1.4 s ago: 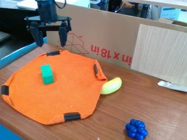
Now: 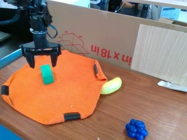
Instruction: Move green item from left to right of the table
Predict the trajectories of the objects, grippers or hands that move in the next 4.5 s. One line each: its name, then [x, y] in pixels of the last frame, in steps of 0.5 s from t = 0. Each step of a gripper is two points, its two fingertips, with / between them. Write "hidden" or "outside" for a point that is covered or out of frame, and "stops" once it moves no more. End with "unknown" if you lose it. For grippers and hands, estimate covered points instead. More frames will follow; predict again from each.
green arch block: [47, 75] [47, 75] [47, 75] [47, 73] [44, 73] [75, 79] [106, 84] [134, 92] [137, 99] [137, 100]
black robot gripper: [33, 68]/[54, 67] [32, 72]/[52, 68] [32, 77]/[51, 72] [38, 80]/[54, 75] [38, 83]/[52, 80] [67, 88]/[82, 88] [97, 94]/[113, 95] [123, 101]/[140, 105] [122, 108]/[143, 113] [106, 83]/[131, 86]

